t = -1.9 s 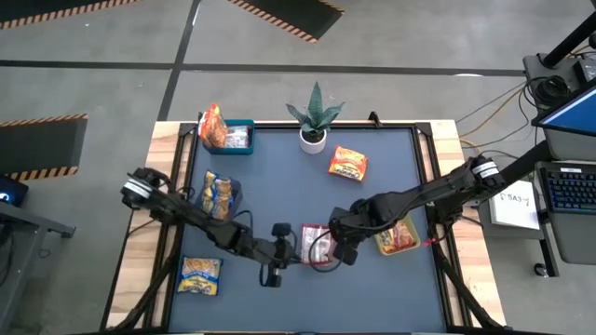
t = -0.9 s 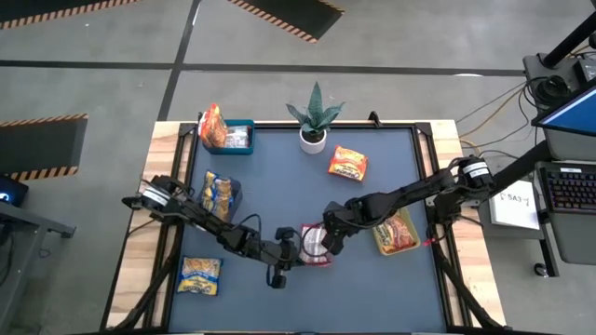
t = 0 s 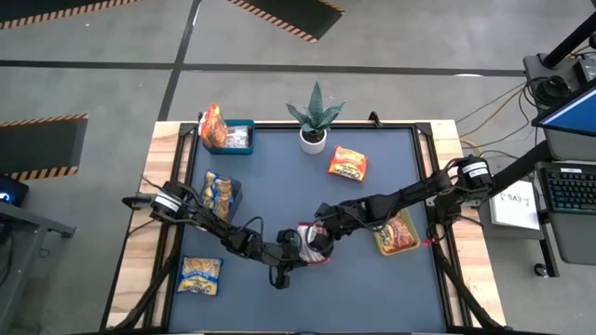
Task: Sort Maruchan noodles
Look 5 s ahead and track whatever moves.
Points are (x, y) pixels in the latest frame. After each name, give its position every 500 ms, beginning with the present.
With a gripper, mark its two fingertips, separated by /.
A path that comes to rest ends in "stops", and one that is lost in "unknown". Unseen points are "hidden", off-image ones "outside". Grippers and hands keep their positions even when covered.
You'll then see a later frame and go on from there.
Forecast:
red and white noodle packet: (313, 243) (312, 244) (312, 245) (316, 241) (320, 237) (351, 229) (381, 229) (393, 229) stops
robot's left gripper: (304, 265)/(304, 265) (305, 265)/(305, 265) (302, 266)/(302, 266) (297, 260)/(297, 261) (291, 246)/(290, 254) (280, 218)/(280, 226) stops
robot's right gripper: (308, 247)/(315, 235) (310, 244)/(313, 239) (311, 244)/(313, 239) (311, 242)/(312, 239) (317, 237)/(318, 236) (352, 226)/(353, 225) (390, 230)/(391, 228) (391, 224)/(391, 222) (395, 219)/(395, 218) (396, 219)/(397, 216) (391, 238)/(393, 227)

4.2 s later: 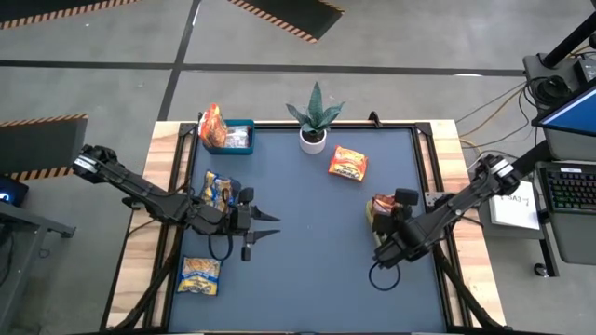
robot's left gripper: (280, 221)/(280, 229) (280, 221)/(280, 229) (280, 221)/(280, 230) (280, 221)/(280, 230) (281, 223)/(281, 231) (281, 223)/(281, 231) (281, 223)/(281, 231) (281, 223)/(281, 231) (281, 223)/(281, 231) (273, 246)/(273, 251) (221, 278)/(225, 282)
robot's right gripper: (393, 215)/(393, 214) (395, 225)/(396, 219) (393, 248)/(396, 236) (383, 235)/(385, 230) (388, 235)/(388, 235) (386, 236)/(386, 236) (393, 227)/(393, 227) (372, 227)/(372, 227) (321, 238)/(321, 238) (305, 224)/(305, 224) (317, 217)/(316, 217)

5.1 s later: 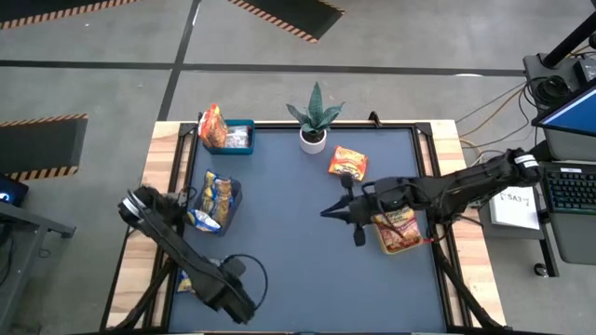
blue and yellow noodle packet: (199, 275) (199, 275) (199, 275) (201, 275) (210, 275) (223, 274) (237, 274) (244, 271) (248, 268) (254, 263) (254, 263)
robot's left gripper: (216, 287)/(219, 291) (210, 274)/(220, 281) (212, 274)/(222, 279) (211, 274)/(215, 276) (235, 280)/(235, 280) (233, 285)/(233, 285) (231, 272)/(231, 272) (251, 263)/(251, 263) (217, 281)/(217, 281) (237, 249)/(237, 249) (235, 268)/(235, 268)
robot's right gripper: (320, 214)/(320, 214) (324, 214)/(324, 214) (324, 214)/(324, 214) (324, 214)/(324, 214) (324, 214)/(324, 214) (324, 214)/(324, 214) (324, 214)/(324, 214) (324, 214)/(324, 214) (323, 214)/(323, 214) (323, 214)/(323, 214) (307, 226)/(307, 226)

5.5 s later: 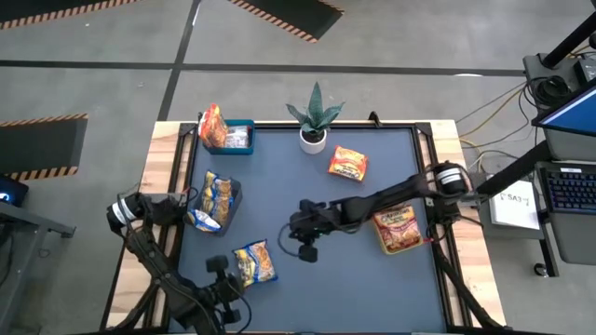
blue and yellow noodle packet: (254, 263) (255, 263) (255, 262) (253, 260) (253, 260) (254, 263) (255, 265) (247, 250) (233, 225) (219, 200) (212, 201)
robot's left gripper: (244, 281)/(244, 281) (244, 273)/(244, 273) (245, 269)/(245, 269) (243, 269)/(243, 269) (245, 267)/(245, 267) (246, 268)/(246, 268) (243, 269)/(243, 269) (244, 257)/(244, 257) (235, 220)/(235, 220) (213, 185)/(213, 185) (210, 181)/(210, 181)
robot's right gripper: (290, 236)/(290, 236) (276, 248)/(276, 242) (269, 250)/(272, 236) (264, 248)/(268, 235) (258, 259)/(261, 246) (257, 260)/(258, 250) (257, 259)/(257, 252) (255, 256)/(255, 249) (245, 234)/(244, 227) (228, 192)/(231, 183) (220, 195)/(222, 186)

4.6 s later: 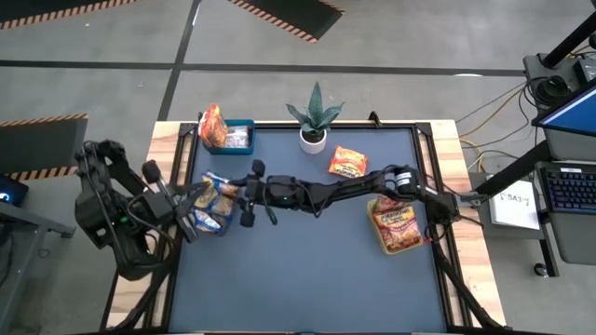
blue and yellow noodle packet: (216, 195) (211, 202) stops
robot's left gripper: (211, 183)/(211, 183) (211, 182)/(211, 182) (210, 181)/(210, 181) (210, 181)/(210, 181) (213, 184)/(213, 184) (230, 191)/(230, 191) (228, 223)/(228, 223) (224, 227)/(224, 227) (224, 219)/(224, 219) (222, 223)/(222, 223) (228, 202)/(228, 202)
robot's right gripper: (225, 191)/(228, 182) (220, 196)/(221, 187) (218, 195)/(220, 187) (217, 201)/(219, 189) (220, 213)/(220, 201) (231, 212)/(230, 200) (275, 230)/(273, 222) (292, 229)/(290, 221) stops

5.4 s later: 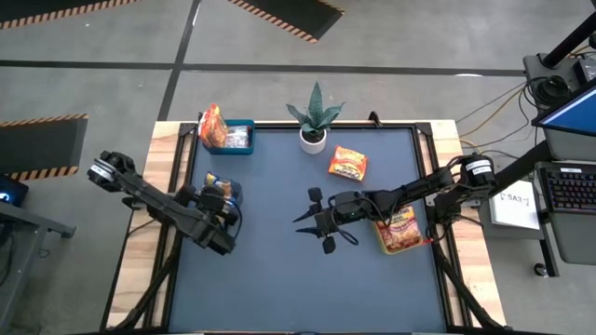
blue and yellow noodle packet: (215, 206) (215, 207) (214, 208) (213, 210) (212, 211) (211, 212) (211, 213) (210, 215) stops
orange noodle packet: (348, 164) (348, 164) (348, 164) (348, 165) (347, 165) (333, 181) (314, 201) (310, 205) stops
robot's left gripper: (219, 191)/(219, 191) (217, 202)/(217, 202) (211, 200)/(211, 200) (244, 195)/(244, 195) (253, 195)/(253, 195) (252, 195)/(252, 195) (256, 199)/(256, 199) (277, 235)/(277, 235) (290, 219)/(290, 219) (298, 219)/(298, 219) (294, 220)/(294, 220)
robot's right gripper: (295, 230)/(293, 223) (295, 230)/(294, 224) (295, 230)/(294, 224) (302, 200)/(303, 195) (342, 167)/(343, 165) (331, 182)/(331, 181) (306, 229)/(306, 228) (331, 223)/(331, 222) (335, 213)/(336, 212) (332, 202)/(334, 199) (321, 200)/(328, 191)

